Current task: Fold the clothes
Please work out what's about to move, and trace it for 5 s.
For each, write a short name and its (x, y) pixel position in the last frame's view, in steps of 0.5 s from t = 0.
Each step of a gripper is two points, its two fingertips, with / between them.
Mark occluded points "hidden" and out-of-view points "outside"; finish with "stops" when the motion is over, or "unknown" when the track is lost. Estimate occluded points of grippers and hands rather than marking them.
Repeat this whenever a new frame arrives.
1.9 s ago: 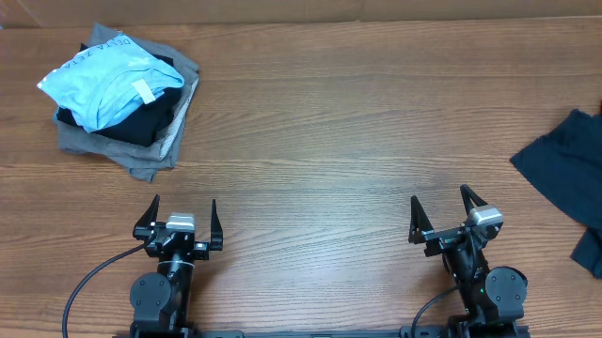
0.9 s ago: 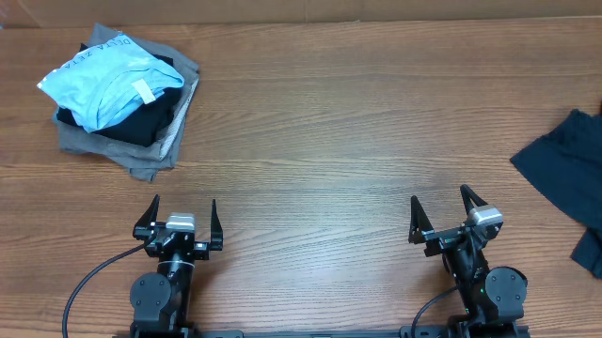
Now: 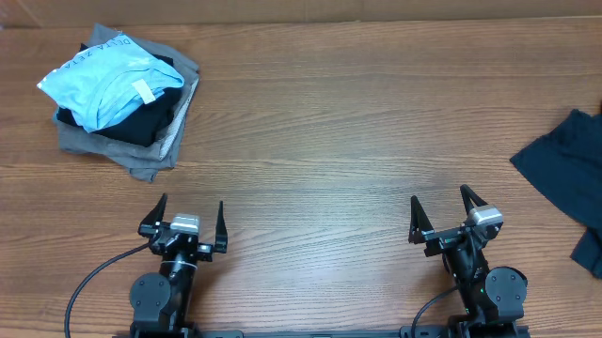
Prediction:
black T-shirt with white logo: (578, 178) (578, 178) (578, 178) (578, 178) (578, 178) (576, 175) (566, 170) (560, 172) (559, 170) (556, 166) (509, 162)
robot's left gripper: (168, 196)/(220, 202) (197, 192)/(246, 214) (164, 156)/(223, 172) (172, 118)/(229, 128) (189, 129)/(241, 141) (190, 129)/(241, 141) (169, 95)/(228, 112) (146, 102)/(211, 116) (154, 112)/(216, 122) (161, 111)/(221, 118) (152, 84)/(215, 93)
robot's right gripper: (414, 198)/(461, 188) (399, 208)/(438, 192) (421, 190)/(465, 190) (457, 111)/(498, 137) (517, 142)/(539, 171) (529, 164)/(529, 164) (450, 100)/(450, 100) (410, 107)/(443, 118) (511, 113)/(531, 138) (501, 144)/(501, 144) (422, 101)/(423, 101)

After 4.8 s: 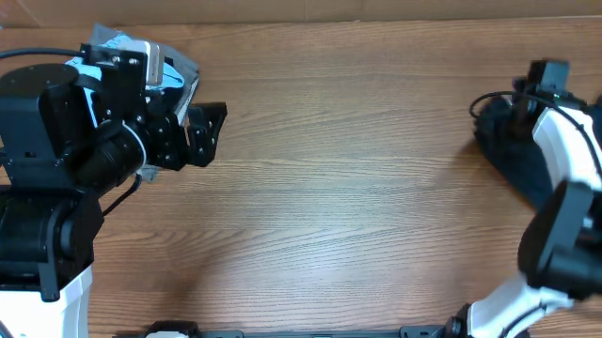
black T-shirt with white logo: (553, 162) (442, 162) (373, 163) (373, 163) (358, 164) (341, 164) (323, 165) (330, 167) (348, 165) (377, 159) (394, 168)
robot's left gripper: (159, 97)/(219, 104) (111, 61)/(187, 73) (145, 99)/(212, 107) (253, 146)/(298, 155) (285, 182)/(317, 192) (285, 189)/(285, 189) (239, 176)/(239, 176) (248, 174)/(248, 174) (239, 175)/(240, 175) (236, 169)/(250, 173) (244, 154)/(260, 157)
robot's right gripper: (478, 123)/(479, 123) (306, 180)/(316, 175) (342, 162)/(378, 159) (447, 139)/(470, 156) (452, 135)/(477, 153) (450, 136)/(475, 154) (393, 157)/(414, 165) (376, 145)/(385, 150) (467, 97)/(467, 97) (466, 111)/(489, 130) (382, 199)/(402, 210)

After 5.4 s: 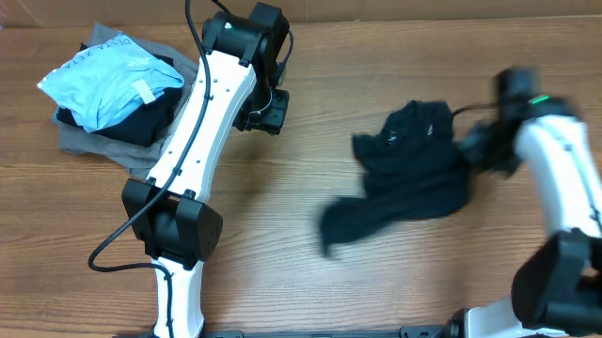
black T-shirt with white logo: (407, 176) (461, 184) (461, 184) (453, 184) (397, 179) (322, 169) (348, 160) (399, 152) (419, 147) stops
robot's left gripper: (252, 129)/(274, 132) (272, 118)/(301, 124) (390, 122)/(415, 136) (405, 160)/(406, 161) (255, 113)/(257, 113) (234, 121)/(254, 122) (230, 110)/(258, 112) (224, 99)/(257, 100) (248, 102)/(279, 105) (259, 114)/(290, 118) (280, 100)/(312, 105)
robot's right gripper: (476, 161)/(480, 163) (540, 100)/(571, 131) (554, 118)/(577, 156) (546, 116)/(568, 153) (498, 151)/(523, 181) (402, 172)/(421, 183) (382, 171)/(383, 172) (506, 80)/(536, 99) (452, 134)/(475, 147) (386, 201)/(386, 201) (397, 197)/(427, 202)

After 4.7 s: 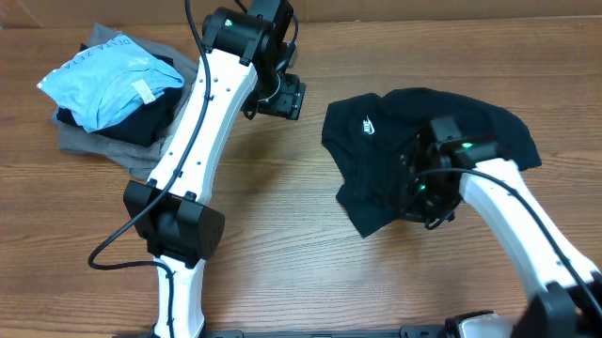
black T-shirt with white logo: (419, 146) (419, 146) (415, 147) (373, 134) (320, 116) (327, 122) (334, 127) (354, 134) (354, 135) (354, 135) (345, 143)
robot's left gripper: (260, 107)/(295, 112) (307, 121)/(333, 126) (328, 139)/(329, 139) (226, 71)/(238, 69) (241, 92)/(252, 91) (254, 74)/(272, 77) (240, 130)/(257, 132) (250, 172)/(271, 175) (285, 192)/(311, 196) (305, 176)/(325, 178) (262, 170)/(262, 170)
robot's right gripper: (401, 217)/(402, 217) (399, 191)/(428, 197) (399, 191)/(429, 198) (412, 165)/(445, 177) (421, 147)/(446, 161) (417, 151)/(431, 159) (425, 167)/(425, 167) (471, 152)/(471, 152) (471, 154)/(472, 154) (471, 154)/(472, 155) (469, 174)/(471, 175)

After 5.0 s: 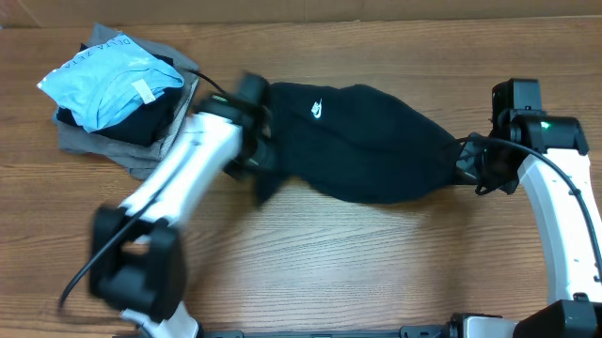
black T-shirt with white logo: (345, 143) (315, 173) (307, 175) (307, 175) (307, 175) (307, 174) (311, 169) (322, 160) (333, 152) (330, 146) (319, 146)
robot's left gripper: (262, 170)/(262, 170) (199, 172)/(205, 171) (188, 174)/(213, 171) (196, 179)/(221, 176) (190, 190)/(217, 187) (222, 163)/(236, 162) (229, 164)/(244, 163) (223, 169)/(249, 168) (236, 201)/(261, 202) (215, 180)/(216, 180) (191, 152)/(216, 145)
robot's right gripper: (469, 174)/(471, 175) (460, 214)/(478, 223) (423, 182)/(438, 190) (407, 232)/(425, 242) (403, 230)/(405, 232) (417, 170)/(423, 174) (412, 154)/(413, 154) (452, 74)/(471, 95) (438, 134)/(456, 154) (434, 153)/(455, 172) (414, 183)/(434, 198)

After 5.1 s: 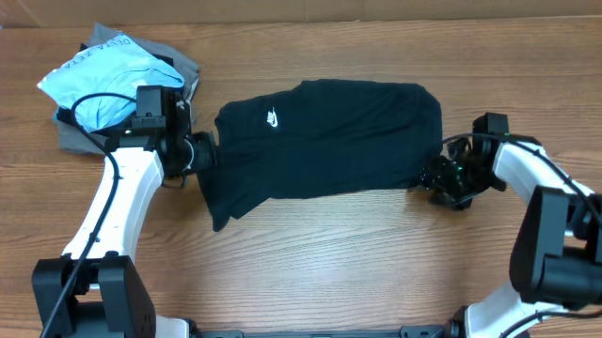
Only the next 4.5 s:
black T-shirt with white logo: (318, 146) (325, 151) (327, 152) (327, 153) (324, 158) (322, 161) (323, 167) (324, 174) (324, 175) (326, 163)
robot's left gripper: (192, 162)/(217, 155) (215, 208)/(238, 205) (235, 223)/(257, 224) (243, 216)/(247, 215) (234, 248)/(234, 248) (230, 250)/(230, 250) (230, 252)/(230, 252) (228, 257)/(228, 257) (229, 252)/(229, 252) (223, 222)/(223, 222)
robot's right gripper: (412, 187)/(431, 200) (432, 213)/(439, 217) (438, 195)/(464, 211) (439, 191)/(464, 207) (438, 185)/(465, 202) (427, 199)/(442, 210) (437, 224)/(438, 224) (430, 228)/(456, 251) (425, 248)/(433, 258) (445, 228)/(445, 228)

